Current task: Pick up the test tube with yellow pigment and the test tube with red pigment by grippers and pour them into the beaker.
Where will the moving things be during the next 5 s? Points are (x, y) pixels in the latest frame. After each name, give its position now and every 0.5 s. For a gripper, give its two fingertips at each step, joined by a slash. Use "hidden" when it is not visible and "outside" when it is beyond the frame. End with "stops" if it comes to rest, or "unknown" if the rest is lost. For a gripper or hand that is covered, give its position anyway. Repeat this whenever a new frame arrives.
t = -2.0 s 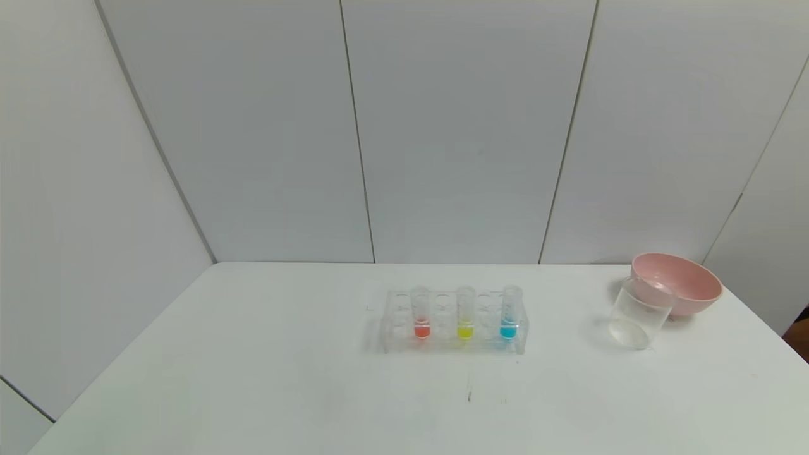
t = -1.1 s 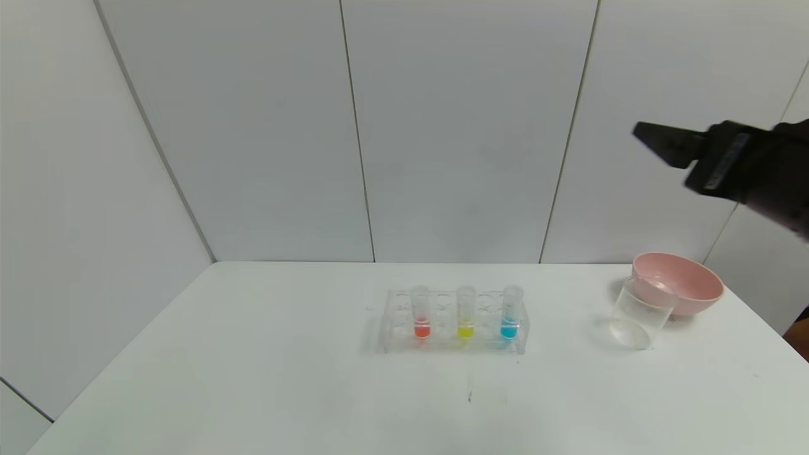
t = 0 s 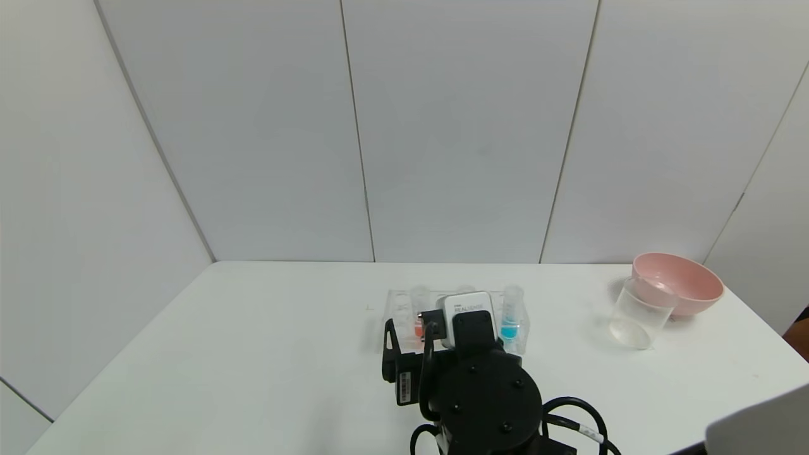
test tube with red pigment: (421, 315) hidden hidden hidden hidden hidden hidden (517, 211) (613, 221) (709, 232) (734, 240)
robot's right gripper: (397, 321)/(470, 313) (389, 317)/(453, 312) (391, 309)/(449, 305) (404, 303)/(443, 301) (415, 298)/(431, 298) (417, 289)/(433, 288) (418, 246)/(435, 245) (526, 186)/(545, 186) (668, 201)/(688, 200) (723, 225)/(741, 216) (704, 238)/(718, 226)

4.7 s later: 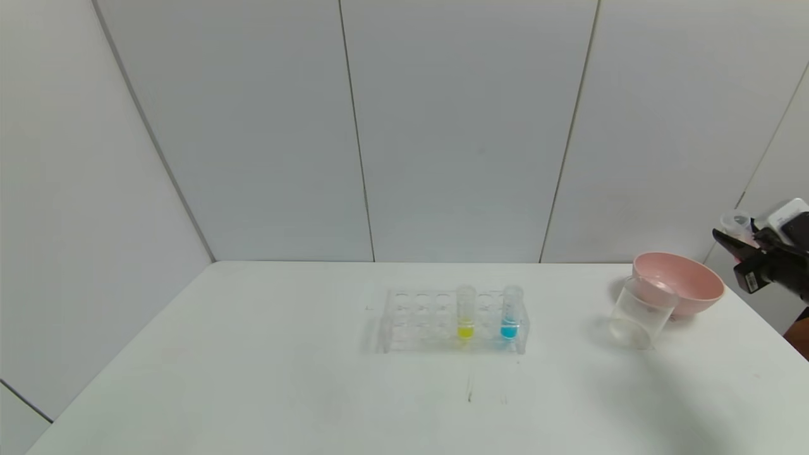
test tube with red pigment: (741, 235) (731, 242) (721, 250) (710, 255) (705, 255) (699, 256) (697, 254) (698, 250) (700, 241) (701, 232) (712, 208)
robot's right gripper: (717, 233)/(734, 223) (697, 241)/(710, 228) (688, 253)/(698, 239) (692, 256)/(700, 242) (689, 258)/(694, 243) (680, 259)/(684, 245) (680, 260)/(683, 246) (681, 257)/(684, 243) (677, 257)/(683, 243) (676, 238)/(690, 227) (692, 197)/(710, 194)

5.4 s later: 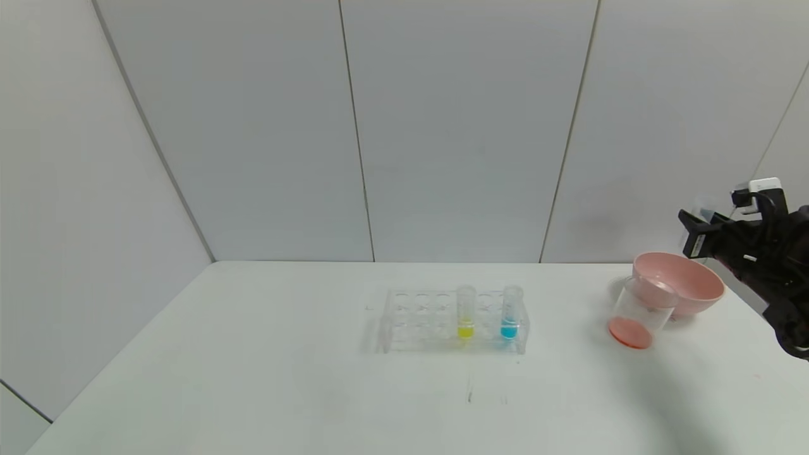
test tube with red pigment: (702, 222) (672, 283) stops
test tube with yellow pigment: (465, 315) (465, 315) (465, 315) (465, 315) (465, 315) (465, 315) (465, 315) (465, 315) (465, 313) (466, 304) (484, 260)
robot's right gripper: (682, 214)/(698, 213) (670, 227)/(704, 224) (680, 201)/(731, 198) (621, 218)/(672, 219) (512, 355)/(577, 330) (453, 355)/(516, 337) (437, 326)/(495, 317) (441, 312)/(496, 305) (450, 310)/(478, 306) (456, 304)/(470, 302) (459, 255)/(475, 253)

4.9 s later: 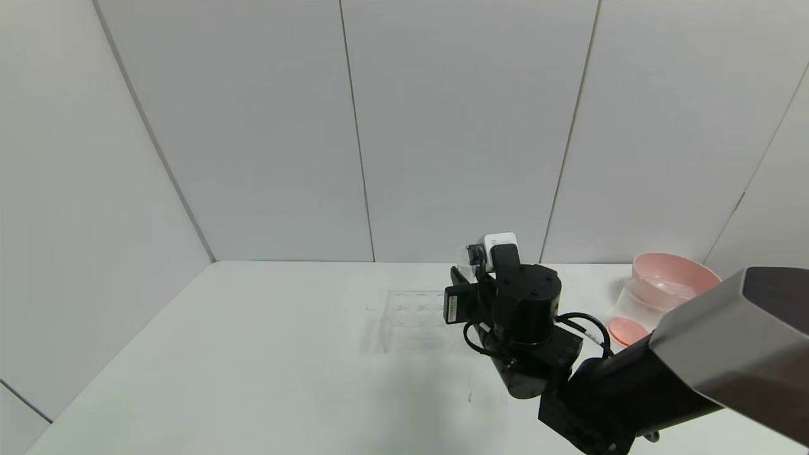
test tube with yellow pigment: (468, 278) (529, 211) (589, 212) (648, 218) (708, 225) (703, 233) (697, 241) (693, 250) (690, 255) stops
robot's right gripper: (458, 273)/(473, 272) (506, 205)/(523, 205) (640, 200)/(656, 198) (701, 200)/(716, 191) (689, 222)/(704, 212) (685, 234)/(698, 223) (678, 245)/(689, 232) (675, 254)/(684, 241) (679, 259)/(686, 246) stops

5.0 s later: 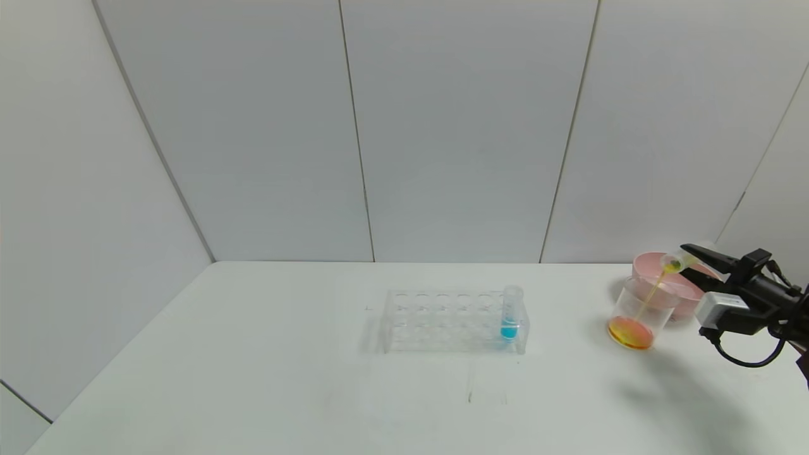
test tube with yellow pigment: (689, 259) (691, 257) (692, 256) (692, 255) (693, 254) (694, 257) (696, 258) (700, 253) (715, 243) (702, 276) (697, 291)
robot's right gripper: (676, 263)/(683, 250) (677, 264)/(684, 252) (678, 260)/(685, 248) (679, 259)/(686, 247) (679, 260)/(686, 248) (680, 263)/(686, 251) (684, 264)/(689, 252) (683, 259)/(691, 246) (701, 235)/(716, 226) (686, 248)/(722, 232) (693, 217)/(746, 196)

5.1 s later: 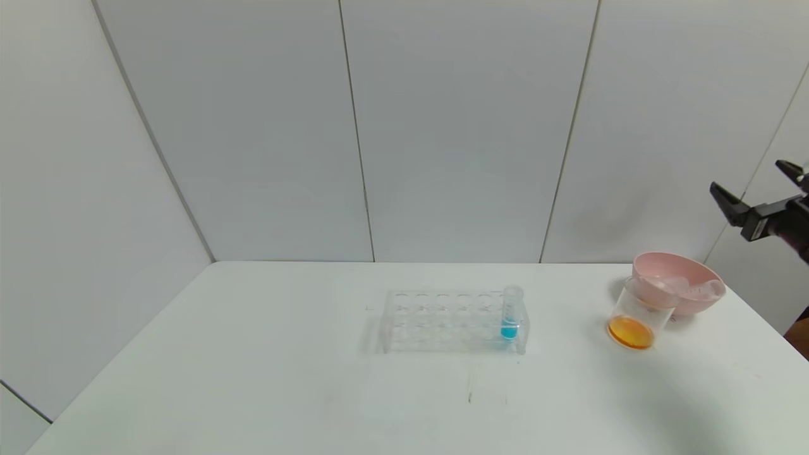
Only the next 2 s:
robot's right gripper: (709, 193)/(769, 173) outside outside outside outside

